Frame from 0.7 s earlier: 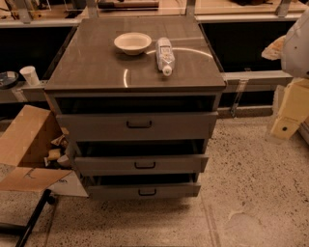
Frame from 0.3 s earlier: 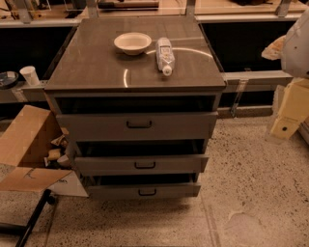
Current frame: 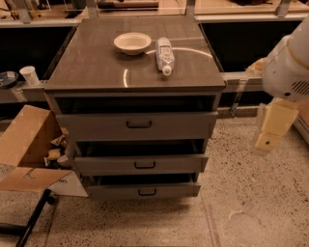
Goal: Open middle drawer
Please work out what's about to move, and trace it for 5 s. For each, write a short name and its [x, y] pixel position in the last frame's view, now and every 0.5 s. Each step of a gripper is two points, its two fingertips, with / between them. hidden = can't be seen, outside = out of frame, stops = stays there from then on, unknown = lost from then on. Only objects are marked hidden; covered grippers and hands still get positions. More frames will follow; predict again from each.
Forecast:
robot gripper: [259, 152]/[247, 71] [227, 173]/[216, 105] [212, 187]/[199, 126] [205, 198]/[189, 141] [199, 208]/[179, 155] [195, 212]/[176, 162] [193, 209]/[175, 162] [196, 197]/[179, 152] [195, 189]/[180, 148] [192, 185]/[179, 149] [185, 181]/[179, 154]

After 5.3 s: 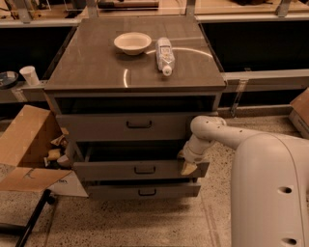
gray drawer with black handle: [142, 162] [142, 168] [142, 169] [142, 168] [142, 167] [142, 168] [142, 172] [142, 177] [142, 181] stops
robot gripper: [183, 174]/[178, 157] [184, 181]/[179, 170] [182, 182]/[177, 172] [182, 186]/[174, 162] [188, 194]/[173, 155] [190, 205]/[171, 169] [189, 211]/[171, 176] [184, 209]/[174, 187] [183, 210]/[176, 194] [186, 213]/[175, 196] [196, 219]/[176, 189]

